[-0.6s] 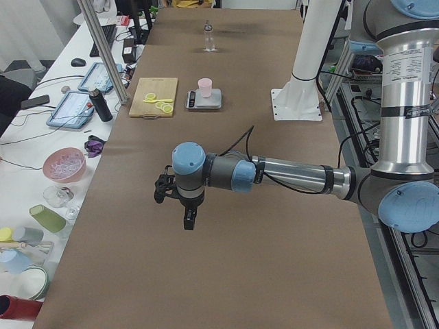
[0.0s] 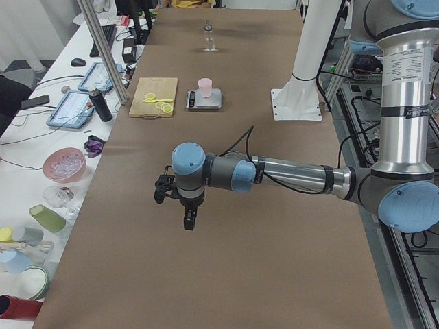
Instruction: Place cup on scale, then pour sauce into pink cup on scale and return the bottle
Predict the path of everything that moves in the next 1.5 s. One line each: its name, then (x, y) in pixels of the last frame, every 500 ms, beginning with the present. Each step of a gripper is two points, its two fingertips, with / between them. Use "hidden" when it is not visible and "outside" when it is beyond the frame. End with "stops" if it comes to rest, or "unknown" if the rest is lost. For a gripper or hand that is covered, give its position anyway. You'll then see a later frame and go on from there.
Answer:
robot's right gripper: (207, 2)/outside outside outside outside

